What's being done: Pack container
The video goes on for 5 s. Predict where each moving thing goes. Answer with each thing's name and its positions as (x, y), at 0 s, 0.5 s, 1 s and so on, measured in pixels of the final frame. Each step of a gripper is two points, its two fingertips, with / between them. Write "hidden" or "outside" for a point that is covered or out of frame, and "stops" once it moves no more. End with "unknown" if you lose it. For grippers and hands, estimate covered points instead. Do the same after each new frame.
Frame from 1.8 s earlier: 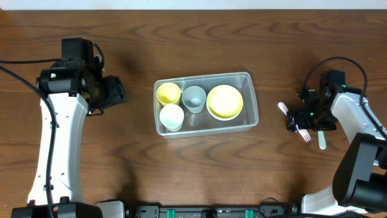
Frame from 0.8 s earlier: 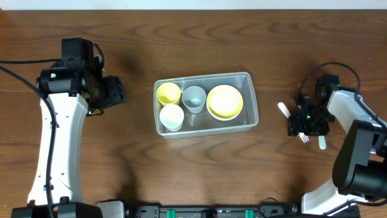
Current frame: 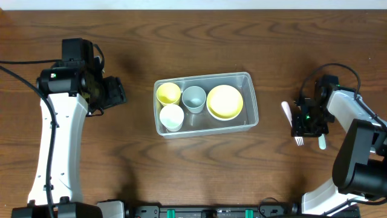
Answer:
white plastic fork: (293, 124) (294, 114) (295, 105) (246, 96) (209, 104) (211, 129) stops
robot's right gripper: (292, 134)/(300, 134) (293, 134)/(299, 135) (291, 123)/(297, 124) (254, 76)/(259, 71) (224, 112)/(225, 106) (223, 127)/(229, 105) (233, 84)/(254, 68) (318, 82)/(351, 89) (301, 108)/(329, 114) (302, 111)/(324, 115) (307, 113)/(319, 115)

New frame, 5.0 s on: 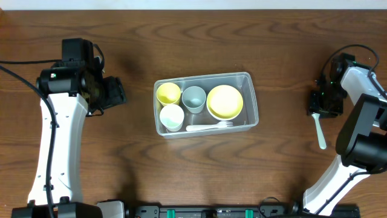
mint green plastic spoon: (318, 127) (317, 115) (315, 104) (315, 103) (311, 86) (235, 82) (212, 113) (213, 121) stops
robot's left gripper: (100, 103)/(123, 96) (100, 103)/(123, 96) (100, 103)/(123, 96) (100, 103)/(123, 96) (100, 103)/(123, 96) (100, 103)/(123, 96) (100, 103)/(123, 96) (100, 103)/(123, 96) (114, 84)/(146, 83) (127, 76)/(158, 82) (115, 83)/(150, 88)
robot's right gripper: (307, 113)/(319, 115) (308, 112)/(318, 114) (311, 109)/(315, 110) (311, 109)/(314, 109) (307, 88)/(310, 88) (236, 92)/(237, 89) (221, 114)/(221, 110) (220, 120)/(220, 108) (237, 59)/(263, 40) (271, 53)/(304, 45) (286, 64)/(323, 62)

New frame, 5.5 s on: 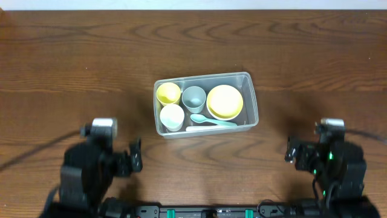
robot's left gripper: (104, 138)/(139, 139) (103, 147)/(137, 147) (103, 147)/(137, 147) (103, 147)/(137, 147) (103, 147)/(138, 147) (103, 147)/(137, 147) (103, 150)/(137, 150) (97, 143)/(131, 141) (99, 118)/(134, 119) (104, 121)/(137, 124) (104, 121)/(137, 124)
robot's right gripper: (291, 134)/(325, 139) (295, 135)/(328, 143) (293, 138)/(326, 145) (281, 124)/(315, 122) (274, 124)/(309, 119) stops

